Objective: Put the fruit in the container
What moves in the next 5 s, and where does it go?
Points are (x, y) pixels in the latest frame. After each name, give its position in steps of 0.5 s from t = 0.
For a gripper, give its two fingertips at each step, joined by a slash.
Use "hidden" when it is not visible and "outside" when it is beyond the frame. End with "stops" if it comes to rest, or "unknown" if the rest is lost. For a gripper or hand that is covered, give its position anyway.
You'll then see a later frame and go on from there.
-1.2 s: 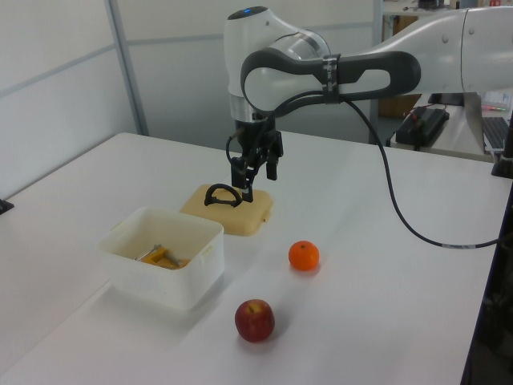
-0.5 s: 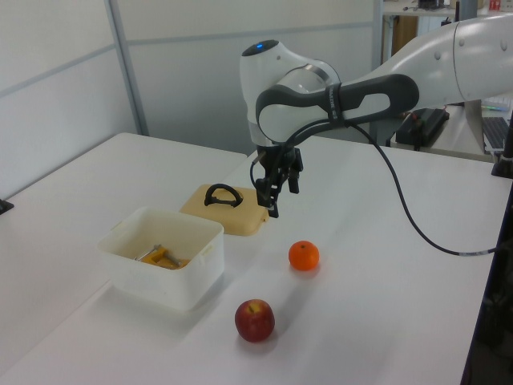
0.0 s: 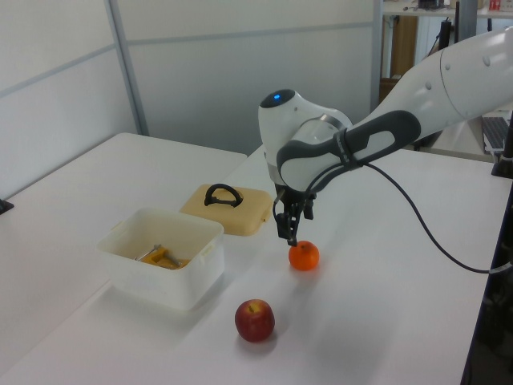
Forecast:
orange: (304, 256) (304, 256) (300, 250) (276, 216) (232, 202) (205, 239) (199, 257) stops
red apple: (255, 321) (255, 321) (255, 321) (255, 321) (255, 321) (255, 321) (255, 321) (255, 321) (255, 321) (254, 320) (236, 294)
gripper: (308, 220)/(293, 244) (317, 236)/(305, 262) (311, 245)/(298, 271) (282, 210)/(264, 227) (246, 198)/(219, 208) (221, 217)/(186, 225) (216, 208)/(180, 218) (241, 249)/(213, 273) (255, 281)/(232, 311) (265, 302)/(246, 335) (255, 293)/(234, 321)

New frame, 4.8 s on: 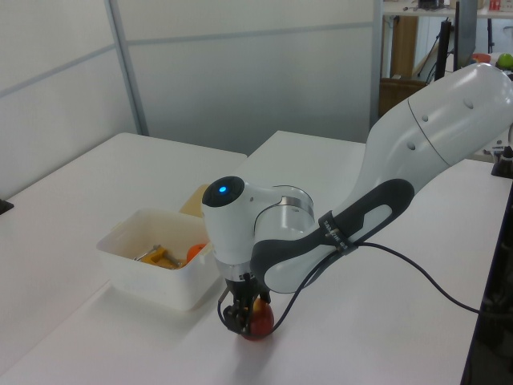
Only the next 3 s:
red apple: (254, 319) (219, 269) (193, 217) (163, 261) (141, 263) stops
gripper: (265, 304)/(246, 333) (235, 258)/(209, 281) (212, 214)/(179, 221) (208, 209)/(170, 215) (249, 216)/(224, 238) (278, 181)/(256, 202) (295, 157)/(271, 176)

